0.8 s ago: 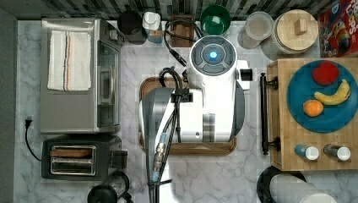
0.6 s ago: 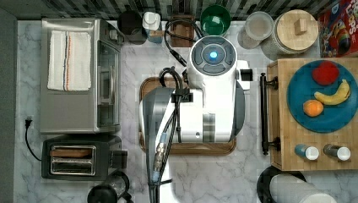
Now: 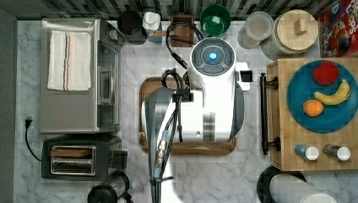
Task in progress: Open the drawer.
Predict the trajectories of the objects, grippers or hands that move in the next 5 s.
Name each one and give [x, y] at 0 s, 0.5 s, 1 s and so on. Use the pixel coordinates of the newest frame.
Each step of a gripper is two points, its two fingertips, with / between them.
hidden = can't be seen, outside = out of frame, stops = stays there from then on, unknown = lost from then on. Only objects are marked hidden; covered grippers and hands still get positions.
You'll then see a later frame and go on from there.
robot gripper: [194, 86]/[219, 85] [194, 89]/[218, 83] [206, 97]/[228, 87] [228, 106]/[248, 91] [244, 112]/[263, 95] [244, 109]/[263, 94] [249, 110]/[268, 95] [256, 115]/[274, 101] [258, 119]/[275, 105] [258, 117]/[275, 105] [257, 114]/[274, 104]

